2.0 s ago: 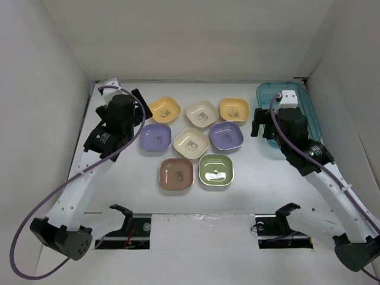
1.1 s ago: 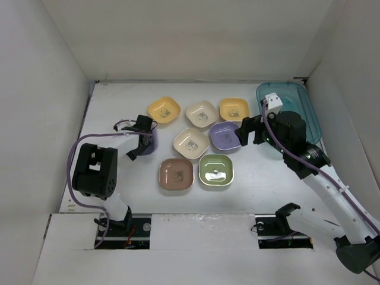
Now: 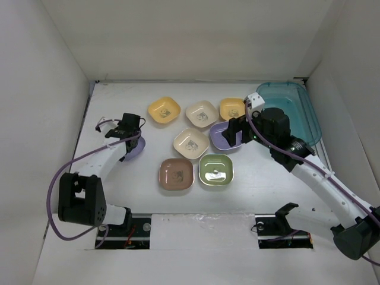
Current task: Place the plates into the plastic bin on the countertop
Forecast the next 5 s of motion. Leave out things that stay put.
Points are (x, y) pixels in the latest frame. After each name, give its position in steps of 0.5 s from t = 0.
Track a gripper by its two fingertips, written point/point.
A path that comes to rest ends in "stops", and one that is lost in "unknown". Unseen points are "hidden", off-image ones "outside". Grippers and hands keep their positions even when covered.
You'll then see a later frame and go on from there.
purple square plate: (131, 146) (131, 146) (138, 143) (160, 135) (173, 134) (189, 130) (264, 96) (280, 103) (284, 109) stops
robot's left gripper: (120, 154)/(130, 140) (123, 166)/(132, 154) (129, 157)/(130, 156) (152, 144)/(152, 143) (156, 144)/(157, 144) (151, 141)/(170, 127) (152, 158)/(173, 148) (153, 165)/(174, 158) (159, 166)/(176, 161) (156, 173)/(175, 165) (147, 177)/(166, 167)
robot's right gripper: (222, 132)/(240, 123) (221, 133)/(239, 124) (221, 134)/(238, 125) (202, 140)/(217, 130) (181, 132)/(193, 125) (195, 123)/(195, 123) (280, 102)/(280, 102) (290, 104)/(295, 110) (277, 89)/(291, 100) (245, 86)/(262, 90) (241, 95)/(258, 97)

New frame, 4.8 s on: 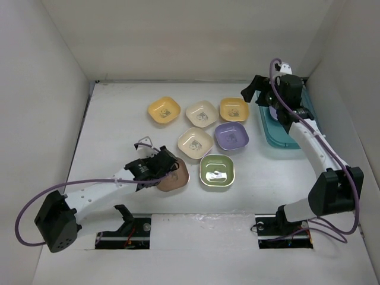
brown square plate: (172, 175) (172, 175) (170, 160) (169, 143) (201, 112) (271, 82) (294, 91) (283, 105) (282, 106) hidden hidden
robot's left gripper: (149, 174)/(169, 164) (151, 181)/(159, 176) (152, 176)/(152, 176) (154, 151)/(155, 151) (148, 149)/(168, 138) (150, 149)/(171, 139) (154, 149)/(176, 141) (159, 151)/(180, 143) (168, 158)/(188, 152) (184, 166)/(204, 162) (202, 173)/(205, 172)
robot's right gripper: (242, 92)/(259, 94) (243, 93)/(260, 95) (213, 110)/(229, 102) (180, 146)/(189, 135) (191, 127)/(191, 127) (279, 93)/(280, 93) (303, 103)/(304, 104) (292, 111)/(297, 113) (278, 85)/(298, 90) (257, 103)/(277, 104) (254, 110)/(274, 110)

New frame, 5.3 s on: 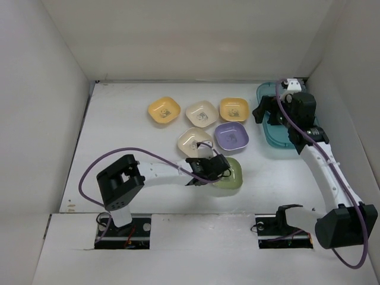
green square plate: (226, 173) (227, 140) (228, 122) (259, 99) (282, 90) (284, 97) hidden hidden (283, 104) hidden hidden
cream square plate: (195, 143) (195, 143) (195, 143) (195, 143) (195, 143) (195, 143) (195, 143) (197, 144) (198, 145) (214, 131) (241, 107)
robot's left gripper: (211, 175)/(212, 175) (206, 139)/(207, 139) (203, 130)/(209, 130) (180, 133)/(205, 127) (168, 146)/(192, 141) (169, 146)/(193, 141) (178, 153)/(200, 148) (177, 152)/(193, 146) (182, 150)/(183, 150) (175, 140)/(176, 140) (170, 138)/(192, 132)
robot's right gripper: (253, 111)/(273, 110) (237, 128)/(254, 121) (231, 129)/(231, 129) (276, 105)/(276, 105) (292, 103)/(292, 103) (288, 100)/(297, 106) (271, 102)/(288, 110) (231, 133)/(248, 130) (221, 139)/(236, 131) (202, 142)/(205, 139) (243, 114)/(243, 114)

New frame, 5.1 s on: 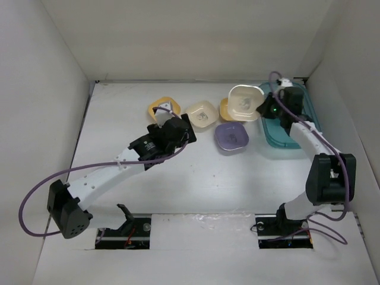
cream square plate: (245, 103) (279, 91) (284, 100) (282, 103) hidden (281, 103) stops
purple square plate: (232, 136) (232, 136) (232, 136) (232, 136) (232, 136) (232, 136) (230, 137) (228, 140) hidden (285, 94) (286, 100)
robot's left gripper: (169, 138)/(191, 132) (163, 141)/(185, 135) (165, 144)/(187, 139) (165, 145)/(188, 140) (177, 147)/(198, 143) (188, 147)/(207, 140) (148, 137)/(166, 122) (140, 142)/(160, 130) (142, 142)/(162, 130) (148, 143)/(169, 133) (151, 143)/(172, 134)
robot's right gripper: (257, 109)/(257, 109) (289, 103)/(289, 103) (295, 110)/(295, 110) (289, 100)/(301, 107) (266, 91)/(285, 95) (234, 120)/(252, 116) (210, 155)/(222, 148) (210, 147)/(211, 146) (222, 117)/(222, 117) (279, 89)/(279, 89) (272, 97)/(273, 97)

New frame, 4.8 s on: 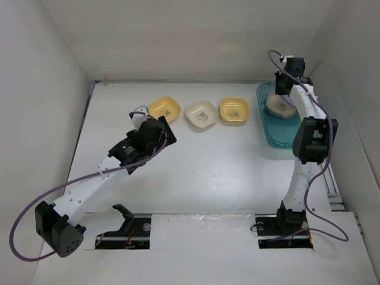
purple square plate: (291, 96) (282, 103) (282, 103) (283, 102) (283, 102) (283, 102) (282, 103) (281, 103) hidden hidden hidden
yellow square plate: (234, 110) (234, 110) (234, 110) (234, 110) (234, 109) (241, 102) (269, 77) (278, 99) (281, 101) stops
robot's left gripper: (150, 143)/(171, 134) (151, 143)/(172, 134) (152, 143)/(173, 134) (153, 147)/(174, 139) (154, 147)/(175, 139) (154, 148)/(175, 140) (159, 146)/(179, 138) (174, 130)/(193, 124) (177, 130)/(196, 124) (179, 133)/(197, 128) (171, 136)/(189, 127)
robot's right gripper: (279, 91)/(280, 91) (261, 97)/(279, 95) (218, 98)/(233, 93) (216, 97)/(228, 96) (221, 107)/(225, 106) (225, 98)/(225, 98) (250, 65)/(250, 65) (265, 89)/(265, 89) (273, 77)/(283, 80) (245, 86)/(263, 86) (208, 117)/(220, 112)

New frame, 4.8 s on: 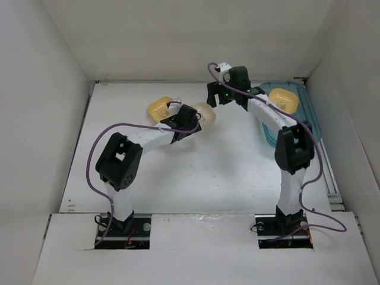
cream square plate: (199, 116) (204, 116) (241, 97) (275, 94) (282, 101) stops
yellow square plate: (164, 110) (164, 110) (164, 110) (164, 110) (164, 110) (164, 110) (164, 110) (169, 115) (189, 114) (191, 118) (196, 119)
robot's left gripper: (177, 134)/(195, 127) (157, 133)/(175, 122) (153, 135)/(172, 124) (155, 137)/(174, 128) (154, 136)/(173, 127) (143, 135)/(159, 122) (146, 121)/(157, 112) (154, 119)/(155, 119) (175, 116)/(176, 116) (173, 123)/(173, 123) (170, 123)/(180, 120)
robot's right gripper: (209, 102)/(222, 96) (214, 114)/(214, 114) (257, 98)/(257, 98) (293, 111)/(293, 111) (292, 102)/(301, 109) (267, 87)/(285, 93) (219, 131)/(233, 124) (218, 130)/(233, 119) (207, 128)/(221, 119) (203, 125)/(217, 115) (202, 118)/(202, 118)

